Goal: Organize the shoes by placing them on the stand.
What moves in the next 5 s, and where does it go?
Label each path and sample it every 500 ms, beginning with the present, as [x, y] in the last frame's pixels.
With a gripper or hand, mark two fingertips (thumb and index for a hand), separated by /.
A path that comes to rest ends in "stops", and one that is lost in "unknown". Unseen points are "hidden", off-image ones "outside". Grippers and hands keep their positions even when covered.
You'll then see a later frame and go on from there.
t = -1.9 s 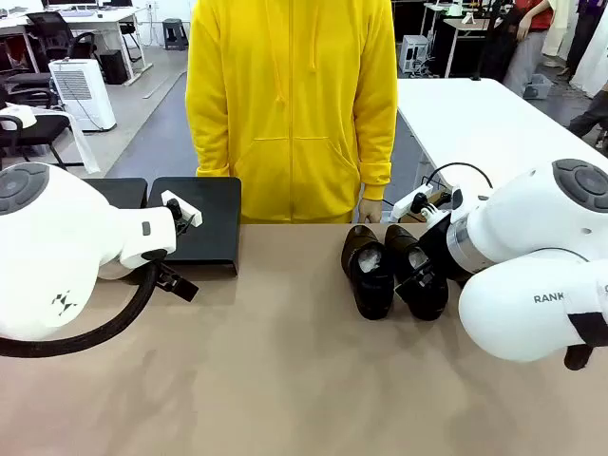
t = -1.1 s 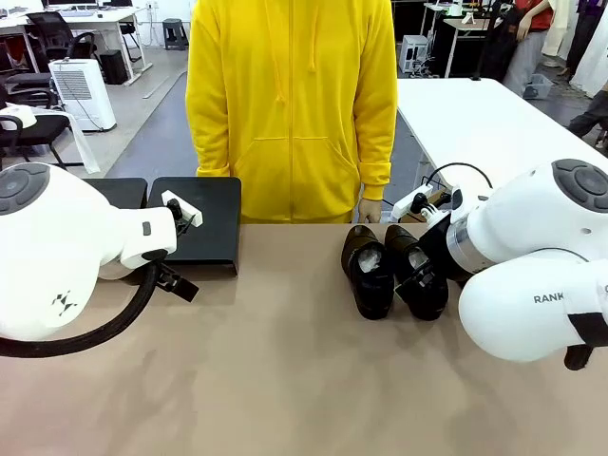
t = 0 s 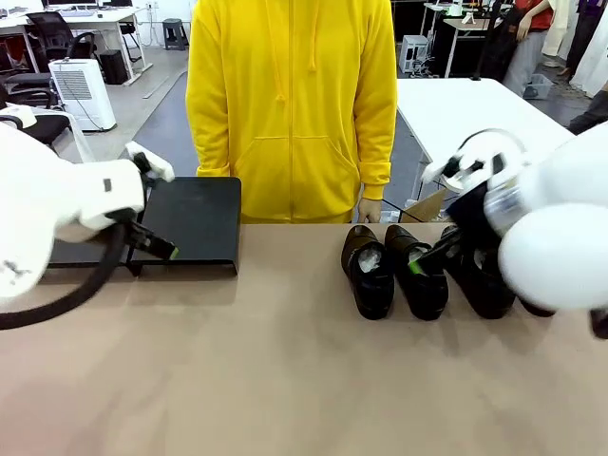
black leather shoe: [368, 272] [368, 272] [368, 272] [366, 271] [355, 229] [340, 172] [336, 151] [335, 135] [338, 125] [344, 114] [343, 114]
hand on the right: [361, 222]/[371, 224] [364, 220]/[373, 222] [360, 228]/[382, 235] [347, 247]/[391, 258] [342, 205]/[378, 218] [338, 142]/[360, 156] [337, 127]/[352, 149] [340, 116]/[345, 151] [349, 114]/[340, 146] [353, 111]/[335, 138] [353, 112]/[333, 137]
robot's left gripper: [172, 255]/[135, 233] [130, 228]/[101, 220] [77, 207]/[51, 207] [88, 210]/[61, 209] stops
robot's right gripper: [444, 244]/[413, 267] [533, 220]/[517, 236] [595, 238]/[588, 247] [599, 244]/[591, 250] [601, 244]/[592, 251] [602, 246]/[592, 253] [563, 218]/[541, 224] [537, 229]/[503, 232] [533, 228]/[507, 230] [519, 245]/[495, 247] [510, 263]/[487, 264]

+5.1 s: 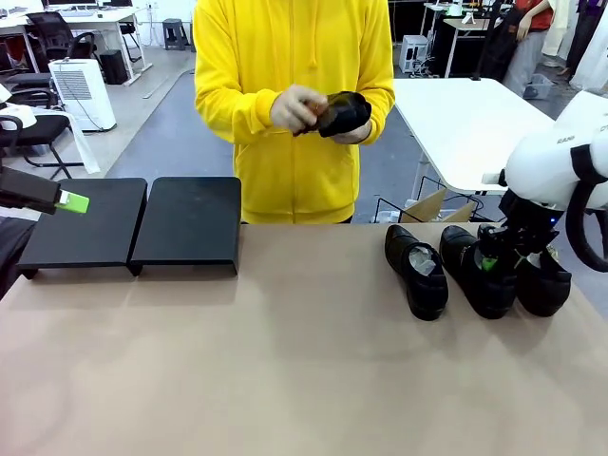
black leather shoe: [343, 114] [349, 120] [332, 113] [323, 110] [315, 138] [319, 150] [323, 160] [326, 168] [324, 167] [323, 166] [327, 161]
black leather shoe with buckle strap: [478, 272] [478, 272] [479, 268] [487, 250] [501, 234] [503, 238] [418, 285] [339, 350] [336, 360] [333, 370] [331, 376]
brown wooden shoe brush: [310, 115] [319, 108] [306, 106] [301, 107] [306, 117] [313, 128] [315, 144] [320, 142] [318, 151] [316, 161] [313, 165]
hand on the left: [327, 101]/[315, 121] [337, 89]/[329, 110] [320, 95]/[313, 113] [312, 95]/[317, 108] [321, 106]/[333, 118] [329, 116]/[341, 128] [333, 131]/[342, 146] [331, 126]/[341, 139] [330, 136]/[340, 151] [330, 146]/[338, 164] [325, 151]/[330, 170]
hand on the right: [353, 112]/[333, 138] [357, 114]/[348, 142] [347, 106]/[333, 137] [338, 108]/[332, 131] [336, 114]/[337, 138] [339, 116]/[339, 144] [338, 122]/[342, 154] [341, 125]/[351, 161] [339, 128]/[349, 160] stops
robot's right gripper: [509, 267]/[485, 268] [506, 270]/[491, 271] [500, 273]/[499, 273] [518, 241]/[516, 241] [531, 236]/[529, 237] [525, 240]/[523, 240] [439, 296]/[437, 297] [361, 356]/[359, 355] [347, 376]/[344, 376] [359, 372]/[329, 368] [387, 364]/[335, 354]

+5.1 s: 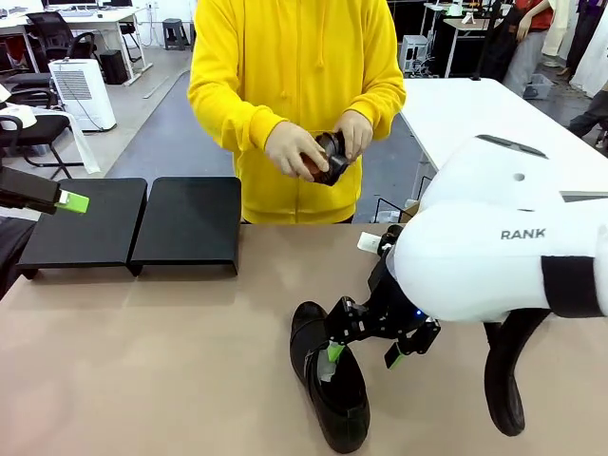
black leather shoe: [330, 159] [340, 131] [358, 119] [365, 115] [370, 118] [375, 122] [374, 123] [363, 124] [362, 128] [373, 131] [375, 129]
brown wooden shoe brush: [312, 163] [313, 128] [325, 105] [336, 101] [331, 103] [326, 104] [326, 104] [334, 100] [341, 107] [332, 123] [330, 122]
hand on the left: [323, 151]/[327, 170] [318, 114]/[317, 127] [335, 93]/[330, 113] [345, 85]/[340, 105] [343, 87]/[337, 107] [342, 90]/[334, 108] [345, 89]/[336, 106] [356, 83]/[345, 100] [364, 89]/[353, 105] [355, 107]/[343, 123] [352, 108]/[341, 124]
hand on the right: [337, 129]/[349, 156] [352, 112]/[356, 145] [372, 106]/[364, 135] [338, 114]/[333, 135] [346, 113]/[338, 138] [353, 113]/[343, 141] [358, 113]/[348, 147] [361, 115]/[352, 155] [369, 109]/[362, 158] [367, 111]/[375, 160] [365, 111]/[376, 158]
robot's left gripper: [84, 207]/[57, 207] [84, 207]/[57, 207] [88, 208]/[62, 208] [216, 250]/[176, 255] [228, 262]/[184, 267] [352, 353]/[288, 354] [382, 339]/[324, 348] [412, 371]/[352, 381] [393, 367]/[336, 375] [388, 382]/[343, 386] [372, 384]/[351, 385]
robot's right gripper: [386, 365]/[333, 355] [381, 364]/[328, 354] [411, 357]/[358, 345] [534, 321]/[476, 288] [548, 324]/[489, 288] outside/[552, 272] [601, 318]/[541, 278] stops

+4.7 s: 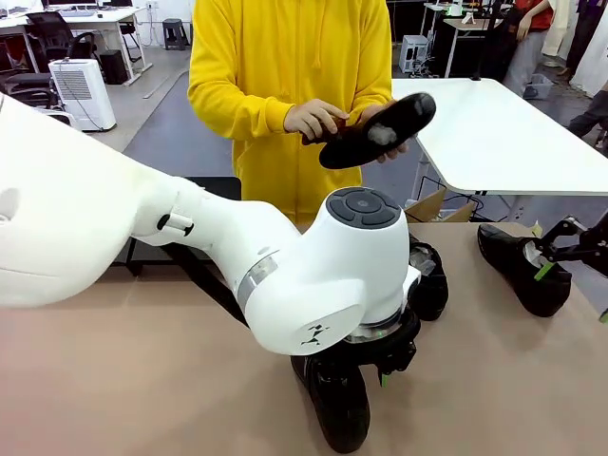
black leather shoe: [378, 131] [372, 127] [366, 124] [372, 125] [378, 124] [383, 117] [383, 104] [382, 98] [378, 99] [373, 106] [357, 123]
black leather shoe with buckle strap: [331, 376] [331, 376] [333, 375] [255, 309] [176, 244] [148, 222] [148, 208] [158, 203] [160, 207] [161, 211] [162, 214]
brown wooden shoe brush: [325, 130] [333, 117] [340, 104] [336, 102] [342, 101] [352, 100] [349, 100] [345, 97] [343, 95] [341, 94] [339, 102]
hand on the left: [348, 116]/[335, 131] [356, 102]/[345, 119] [361, 88]/[351, 107] [355, 86]/[346, 104] [358, 86]/[351, 105] [363, 89]/[358, 110] [359, 93]/[356, 113] [348, 85]/[353, 99] [346, 79]/[352, 90] [343, 79]/[350, 90] [360, 79]/[351, 92]
hand on the right: [364, 114]/[381, 160] [365, 109]/[373, 157] [367, 104]/[362, 154] [367, 107]/[361, 153] [361, 115]/[356, 144] [355, 118]/[354, 128] [341, 130]/[355, 122] [339, 136]/[360, 115] [339, 137]/[356, 115] [345, 116]/[342, 126] [372, 107]/[364, 144]
robot's left gripper: [384, 380]/[348, 383] [364, 386]/[355, 387] [363, 386]/[361, 386] [314, 324]/[311, 324] [163, 253]/[161, 253] [155, 248]/[154, 248] [147, 222]/[145, 221] [165, 221]/[163, 220] [164, 219]/[162, 219] [165, 219]/[163, 218] [169, 222]/[163, 220]

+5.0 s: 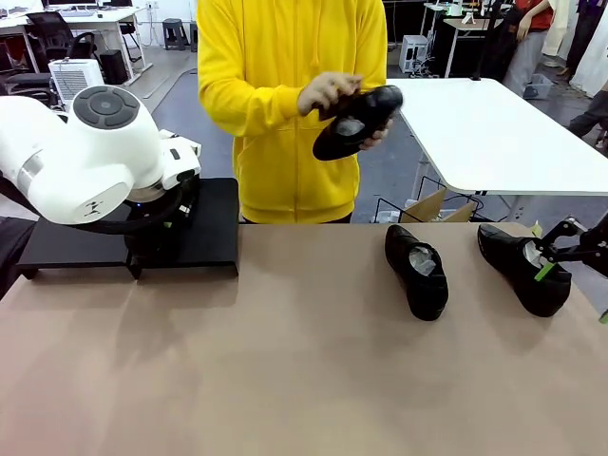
black leather shoe: [357, 123] [375, 124] [374, 134] [364, 139] [351, 157] [355, 218] [364, 268] stops
brown wooden shoe brush: [339, 102] [333, 122] [301, 128] [268, 141] [258, 153] [265, 158] [269, 161] [269, 161] [262, 161] [262, 162] [269, 163]
hand on the left: [360, 79]/[351, 92] [356, 101]/[349, 114] [311, 112]/[309, 130] [270, 129]/[274, 150] [260, 142]/[262, 163] [266, 148]/[265, 169] [270, 150]/[267, 172] [270, 151]/[268, 173] [263, 152]/[264, 173] [263, 152]/[265, 173] [270, 153]/[271, 174]
hand on the right: [372, 107]/[364, 144] [366, 103]/[377, 150] [360, 114]/[362, 154] [353, 115]/[361, 141] [343, 128]/[370, 148] [343, 191]/[379, 215] [355, 241]/[389, 262] [360, 225]/[386, 239] [346, 202]/[357, 210] [351, 205]/[363, 211] [377, 218]/[402, 228]
robot's left gripper: [169, 222]/[163, 220] [176, 212]/[148, 206] [179, 217]/[150, 211] [179, 217]/[150, 211] [193, 208]/[162, 204] [177, 194]/[140, 196] [184, 197]/[147, 197] stops
robot's right gripper: [601, 319]/[542, 279] [601, 319]/[542, 279] [601, 319]/[542, 279] [601, 319]/[542, 279] [601, 319]/[541, 279] [599, 318]/[539, 278] [529, 285]/[475, 251] [590, 291]/[532, 255] outside/[550, 259] outside/[580, 238] outside/[575, 232]

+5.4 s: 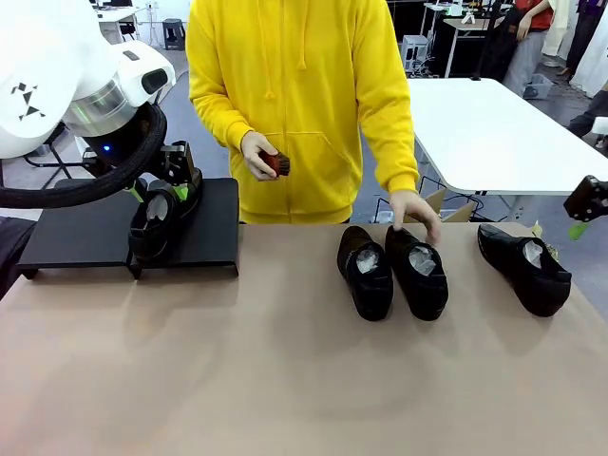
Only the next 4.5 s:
black leather shoe: [418, 272] [423, 255] [383, 177] [332, 121] [307, 119] [312, 123] [321, 122] [325, 117] [332, 115] [338, 113]
brown wooden shoe brush: [275, 163] [272, 164] [275, 164] [268, 162] [257, 134] [284, 107] [304, 106] [304, 110] [312, 101] [319, 93]
hand on the left: [276, 153]/[275, 175] [274, 154]/[272, 176] [277, 153]/[278, 176] [269, 152]/[273, 174] [257, 122]/[260, 139] [294, 91]/[291, 106] [319, 88]/[312, 105] [320, 92]/[310, 112] [328, 83]/[319, 101] [336, 73]/[328, 91]
hand on the right: [397, 229]/[434, 241] [406, 228]/[448, 245] [367, 164]/[383, 190] [318, 110]/[315, 146] [307, 100]/[299, 142] [322, 102]/[312, 145] [335, 102]/[325, 144] [343, 100]/[327, 140] [348, 99]/[330, 140] [352, 99]/[333, 139]
robot's right gripper: outside/[571, 235] [592, 241]/[542, 240] [594, 237]/[544, 235] [592, 239]/[542, 239] [558, 240]/[514, 245] [540, 249]/[500, 251] [531, 262]/[494, 262] [526, 275]/[489, 276] [521, 278]/[498, 279] [517, 281]/[513, 281]

